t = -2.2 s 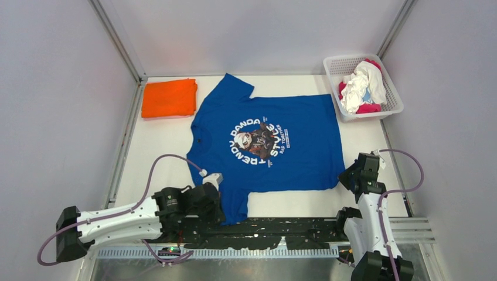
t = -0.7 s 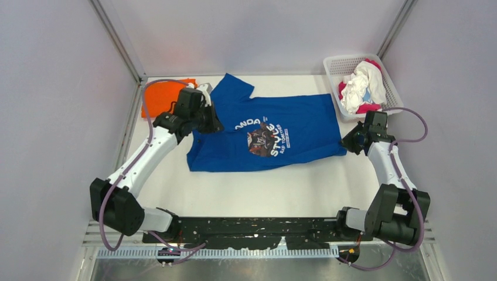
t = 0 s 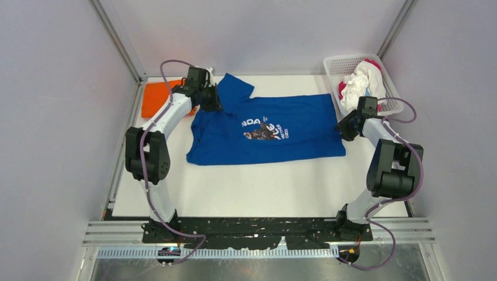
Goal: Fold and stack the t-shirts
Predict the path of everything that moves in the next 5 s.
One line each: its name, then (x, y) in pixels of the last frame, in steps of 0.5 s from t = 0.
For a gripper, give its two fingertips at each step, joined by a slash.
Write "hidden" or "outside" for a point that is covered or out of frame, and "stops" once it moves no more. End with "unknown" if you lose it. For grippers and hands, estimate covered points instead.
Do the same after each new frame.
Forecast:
blue printed t-shirt: (263, 127) (263, 127) (263, 127) (263, 129) (264, 143) (266, 162) (266, 167) stops
robot's left gripper: (222, 109)/(222, 109) (209, 105)/(228, 101) (210, 127)/(229, 121) (211, 149)/(229, 141) (208, 168)/(226, 161) (208, 191)/(227, 184) (207, 192)/(227, 184) (200, 185)/(221, 178) (205, 141)/(227, 135) (221, 101)/(240, 96) (223, 108)/(239, 99)
robot's right gripper: (335, 129)/(340, 135) (333, 122)/(347, 136) (305, 131)/(324, 141) (300, 138)/(318, 146) (301, 165)/(322, 171) (310, 180)/(331, 188) (310, 185)/(332, 194) (312, 185)/(333, 194) (305, 144)/(324, 153) (308, 140)/(327, 148) (307, 140)/(325, 149)

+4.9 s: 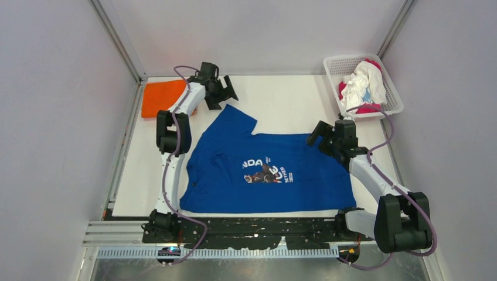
blue printed t-shirt: (266, 168) (266, 168) (266, 168) (266, 168) (266, 169) (266, 169) (266, 170) (266, 172) (268, 175) (268, 178) (269, 181)
robot's left gripper: (223, 108)/(239, 100) (229, 110)/(244, 100) (233, 115)/(242, 111) (235, 113)/(236, 113) (237, 110)/(238, 110) (235, 118)/(235, 118) (235, 122)/(235, 122) (234, 123)/(234, 123) (228, 140)/(228, 140) (221, 153)/(222, 153) (218, 168)/(218, 168)
robot's right gripper: (307, 140)/(325, 149) (308, 141)/(326, 150) (309, 140)/(326, 150) (312, 140)/(330, 149) (323, 125)/(343, 133) (326, 133)/(343, 137) (335, 138)/(338, 139) (338, 137)/(339, 137) (339, 145)/(340, 146) stops

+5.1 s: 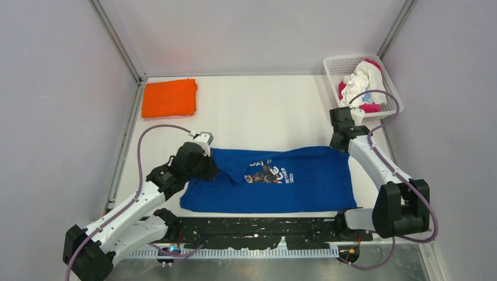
blue printed t-shirt: (269, 181) (268, 182) (267, 182) (267, 181) (266, 166) (267, 153) (274, 147) (277, 144) stops
robot's left gripper: (217, 170)/(218, 170) (213, 185)/(219, 186) (206, 178)/(226, 180) (230, 188)/(248, 190) (224, 161)/(242, 153) (245, 122)/(258, 108) (276, 108)/(285, 92) (282, 100)/(290, 86) (257, 109)/(274, 105) (234, 200)/(254, 204) (250, 204)/(260, 205)
robot's right gripper: (342, 147)/(342, 148) (338, 165)/(350, 169) (332, 151)/(355, 161) (311, 153)/(331, 160) (301, 160)/(320, 166) (285, 171)/(303, 173) (272, 194)/(288, 192) (272, 190)/(288, 187) (293, 177)/(314, 178) (301, 196)/(320, 200) (300, 200)/(311, 203)

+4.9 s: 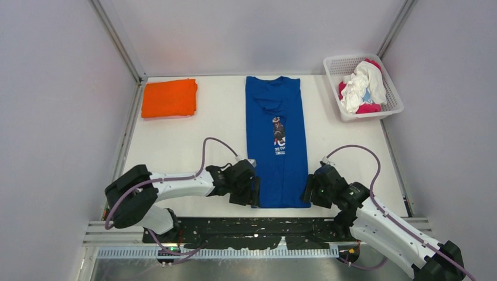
blue printed t-shirt: (277, 144) (277, 144) (275, 148) (275, 146) (274, 136) (274, 129) (274, 124) stops
robot's left gripper: (246, 204)/(259, 205) (254, 206)/(255, 206) (249, 211)/(250, 211) (254, 205)/(254, 205) (254, 173)/(255, 173) (254, 144)/(254, 144) (253, 132)/(253, 132) (251, 129)/(255, 127) (242, 125)/(260, 120) (232, 160)/(251, 155) (241, 163)/(252, 161)
robot's right gripper: (300, 199)/(313, 202) (302, 203)/(308, 205) (304, 208)/(305, 208) (297, 202)/(298, 202) (296, 171)/(297, 172) (297, 141)/(298, 142) (295, 127)/(296, 127) (297, 125)/(298, 126) (293, 115)/(310, 124) (299, 144)/(317, 152) (299, 152)/(314, 159)

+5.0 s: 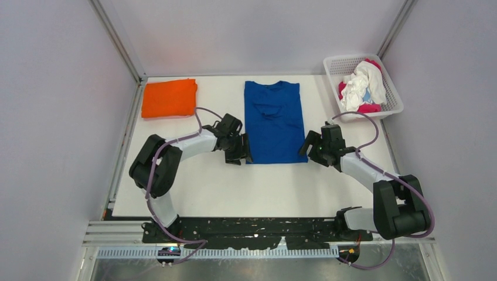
blue printed t-shirt: (275, 123) (275, 123) (272, 134) (267, 155) (266, 148) (266, 143) stops
robot's left gripper: (241, 163)/(252, 161) (252, 163)/(252, 163) (249, 171)/(249, 171) (240, 201)/(241, 201) (242, 179)/(242, 179) (235, 144)/(235, 143) (235, 127)/(236, 127) (236, 124)/(237, 123) (225, 125)/(244, 119) (227, 138)/(245, 133) (232, 140)/(246, 136)
robot's right gripper: (299, 152)/(314, 159) (301, 156)/(308, 160) (303, 165)/(304, 166) (299, 193)/(299, 194) (301, 176)/(302, 176) (301, 141)/(302, 142) (297, 122)/(297, 122) (292, 121)/(293, 121) (284, 113)/(300, 121) (286, 123)/(302, 130) (288, 126)/(304, 133)

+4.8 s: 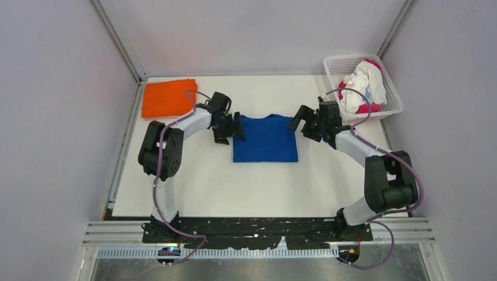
blue printed t-shirt: (265, 139) (265, 139) (266, 138) (254, 136) (231, 123) (207, 108) (190, 92) (181, 83) (177, 83) (174, 87) (173, 91)
robot's left gripper: (229, 143)/(245, 139) (236, 138)/(247, 135) (241, 134)/(242, 134) (234, 131)/(234, 131) (211, 101)/(211, 101) (190, 86)/(190, 86) (180, 69)/(180, 69) (170, 61)/(170, 61) (164, 60)/(164, 60) (157, 65)/(157, 65) (136, 82)/(156, 77)
robot's right gripper: (287, 126)/(304, 134) (288, 126)/(304, 133) (289, 125)/(305, 132) (291, 123)/(307, 130) (294, 125)/(311, 131) (297, 122)/(314, 127) stops

